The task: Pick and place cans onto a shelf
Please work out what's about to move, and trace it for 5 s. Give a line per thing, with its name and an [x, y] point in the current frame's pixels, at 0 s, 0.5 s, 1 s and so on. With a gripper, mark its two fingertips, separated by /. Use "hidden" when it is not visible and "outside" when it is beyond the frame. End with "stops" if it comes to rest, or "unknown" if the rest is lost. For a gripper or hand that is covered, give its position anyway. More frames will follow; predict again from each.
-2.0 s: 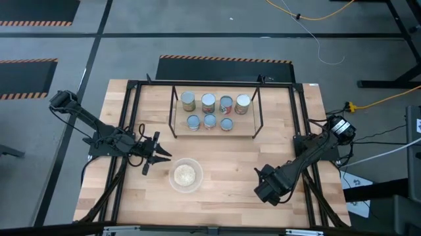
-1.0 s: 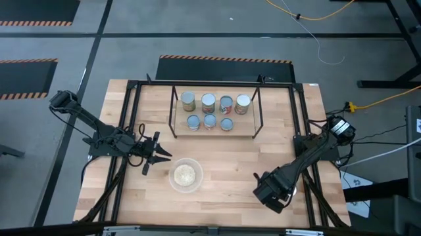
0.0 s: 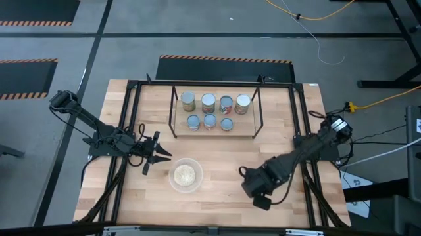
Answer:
robot's left gripper: [172, 156]/[171, 160] [172, 156]/[171, 160] [172, 156]/[171, 160] [172, 156]/[171, 160] [172, 156]/[171, 160] [172, 156]/[171, 160] [172, 156]/[171, 160] [172, 156]/[171, 160] [172, 156]/[171, 160] [173, 155]/[172, 158] [162, 138]/[161, 142]
robot's right gripper: [265, 191]/[265, 190] [247, 162]/[247, 162] [247, 124]/[247, 124] [254, 122]/[254, 122] [250, 125]/[250, 125] [249, 126]/[249, 126] [248, 126]/[248, 125] [248, 126]/[248, 125] [247, 127]/[248, 124] [241, 123]/[242, 120] [239, 121]/[238, 117]

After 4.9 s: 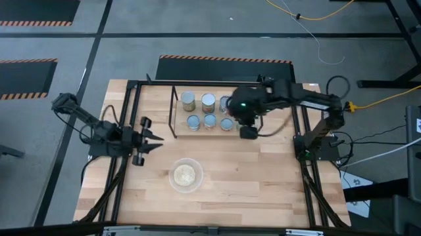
robot's left gripper: [165, 141]/[164, 145] [157, 136]/[156, 140] [157, 136]/[157, 140] [157, 137]/[157, 140] [157, 137]/[157, 140] [157, 137]/[156, 140] [157, 137]/[156, 140] [157, 136]/[156, 140] [157, 136]/[156, 140] [157, 136]/[156, 140] [158, 127]/[158, 131]
robot's right gripper: [236, 120]/[236, 117] [259, 120]/[258, 116] [271, 126]/[271, 122] [278, 129]/[277, 126] [278, 131]/[278, 128] [268, 135]/[268, 131] [263, 137]/[263, 134] [264, 138]/[264, 134] [263, 136]/[263, 133] stops

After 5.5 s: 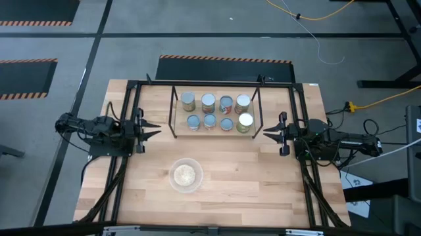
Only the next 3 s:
robot's left gripper: [161, 127]/[161, 130] [167, 133]/[167, 136] stops

